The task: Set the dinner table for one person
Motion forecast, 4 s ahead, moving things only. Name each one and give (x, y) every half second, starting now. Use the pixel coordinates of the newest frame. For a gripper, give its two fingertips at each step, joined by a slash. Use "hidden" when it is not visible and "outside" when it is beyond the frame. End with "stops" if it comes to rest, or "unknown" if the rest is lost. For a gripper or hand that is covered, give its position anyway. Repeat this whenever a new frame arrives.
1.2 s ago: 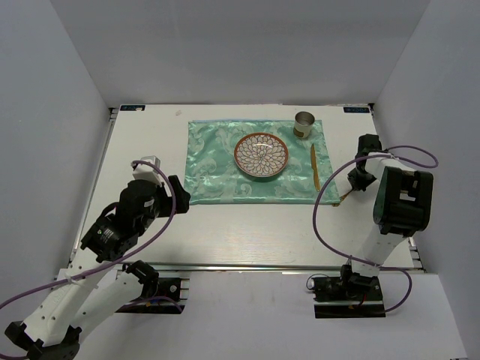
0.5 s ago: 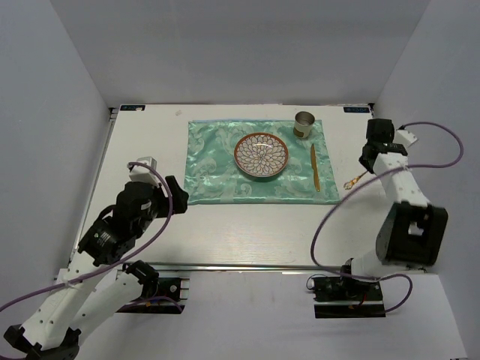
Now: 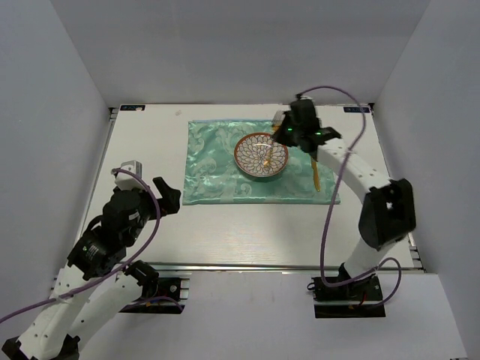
gold fork: (272, 142) (206, 163) (205, 164) (208, 166) (208, 168) stops
robot's left gripper: (153, 195)/(179, 191) (153, 195)/(178, 190) (152, 195)/(177, 190) (153, 195)/(178, 191) (153, 196)/(178, 191) (152, 196)/(177, 191) (145, 197)/(171, 190) (124, 197)/(153, 186) (115, 201)/(144, 191)
robot's right gripper: (273, 137)/(273, 137) (195, 158)/(195, 158) (206, 158)/(206, 158) (208, 161)/(208, 161) (208, 165)/(208, 165) (204, 166)/(212, 167) (216, 153)/(238, 155) (325, 184)/(354, 188) (356, 203)/(385, 207)

